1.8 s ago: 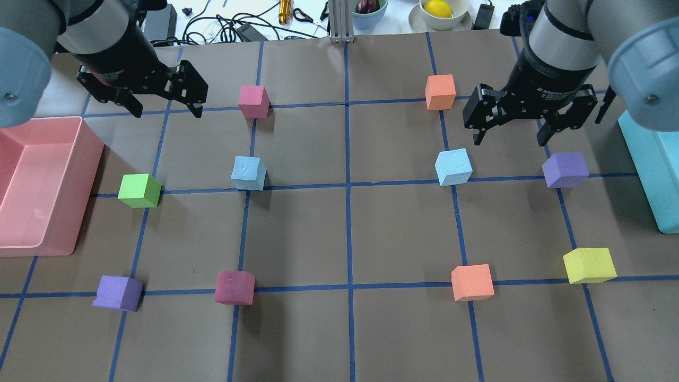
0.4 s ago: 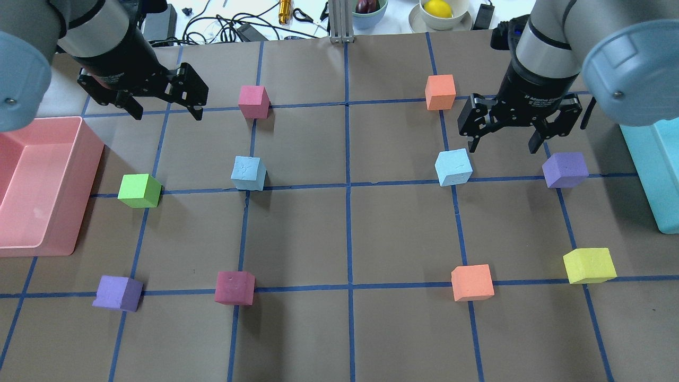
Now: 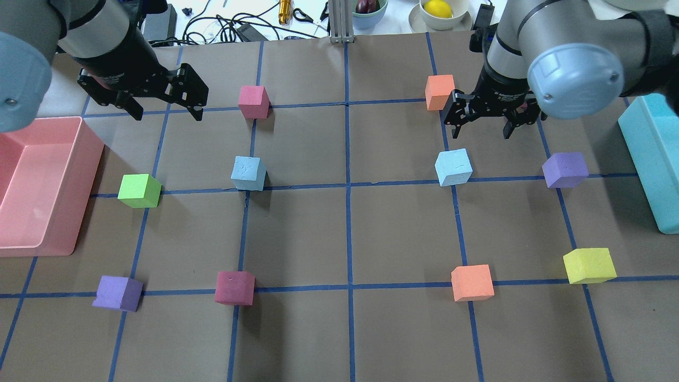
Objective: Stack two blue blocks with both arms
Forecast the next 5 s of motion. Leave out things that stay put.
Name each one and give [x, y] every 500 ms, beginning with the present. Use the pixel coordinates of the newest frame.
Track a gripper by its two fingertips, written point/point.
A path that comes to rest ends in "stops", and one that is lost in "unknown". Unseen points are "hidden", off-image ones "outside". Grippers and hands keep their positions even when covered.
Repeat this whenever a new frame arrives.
light blue block: [453, 167] [453, 167] [453, 167] [438, 162] [417, 155] [396, 149] [374, 154] [351, 166] stops
robot's left gripper: [144, 116]/[199, 116] [144, 116]/[199, 116] [144, 116]/[199, 116] [144, 116]/[199, 116] [144, 116]/[199, 116] [144, 116]/[199, 116] [144, 116]/[199, 116] [144, 116]/[199, 116] [146, 117]/[200, 117] [164, 118]/[213, 119] [199, 137]/[240, 138]
robot's right gripper: [457, 133]/[504, 134] [445, 138]/[486, 133] [439, 159]/[475, 154] [443, 167]/[468, 163] [423, 144]/[445, 144] [372, 144]/[394, 146] [343, 153]/[364, 154] [341, 162]/[362, 163] [341, 165]/[363, 166] [334, 160]/[371, 161] [362, 128]/[403, 131]

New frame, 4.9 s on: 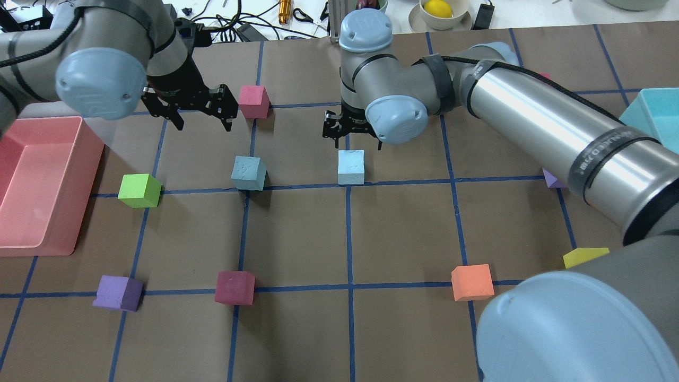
light blue block: [248, 173] [248, 173] [248, 173] [253, 164] [284, 157] [318, 152] [349, 147] [350, 149] stops
robot's left gripper: [194, 134]/[236, 135] [222, 159]/[259, 160] [236, 169]/[264, 171] [244, 161]/[265, 161] [290, 132]/[313, 130] [331, 137]/[352, 134] [338, 145]/[359, 142] [341, 148]/[362, 146] [340, 153]/[362, 150] [333, 144]/[366, 140] [287, 119]/[330, 115]
robot's right gripper: [356, 133]/[395, 135] [422, 107]/[470, 112] [446, 110]/[501, 115] [451, 117]/[508, 120] [453, 114]/[511, 117] [452, 116]/[510, 119] [459, 138]/[517, 136] [469, 142]/[528, 140] [474, 140]/[533, 138] stops

